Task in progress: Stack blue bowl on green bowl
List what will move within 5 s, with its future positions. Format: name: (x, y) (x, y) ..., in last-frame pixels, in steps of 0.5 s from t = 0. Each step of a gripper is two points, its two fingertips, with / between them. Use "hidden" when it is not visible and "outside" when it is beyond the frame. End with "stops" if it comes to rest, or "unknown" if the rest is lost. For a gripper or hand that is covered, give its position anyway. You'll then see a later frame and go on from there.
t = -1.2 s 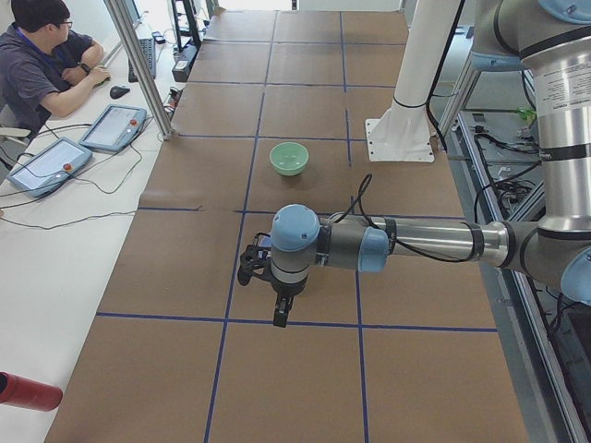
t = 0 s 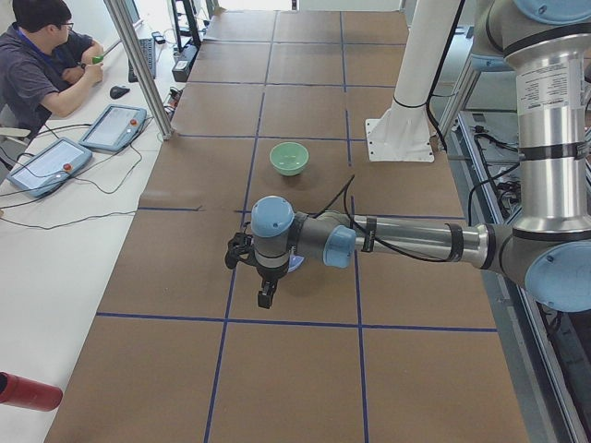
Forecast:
blue bowl: (281, 258) (281, 258) (281, 258) (279, 246) (271, 204) (270, 172) (280, 157) (286, 151) (288, 154) stops
robot gripper: (264, 307)/(270, 291) (275, 290)/(279, 274) (280, 284)/(282, 274) (282, 268)/(282, 263) (277, 221)/(276, 217) (279, 185)/(277, 181) (291, 168)/(288, 164) (298, 160)/(295, 157) (301, 165)/(297, 162) (302, 167)/(295, 160) (304, 167)/(293, 158)

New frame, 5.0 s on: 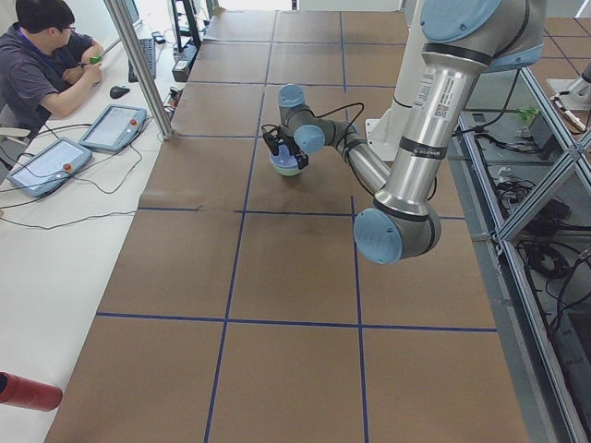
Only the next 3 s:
robot gripper: (304, 167)/(293, 158) (282, 221)/(280, 209) (272, 272)/(275, 256) (281, 315)/(284, 298) (285, 339)/(289, 320) stops

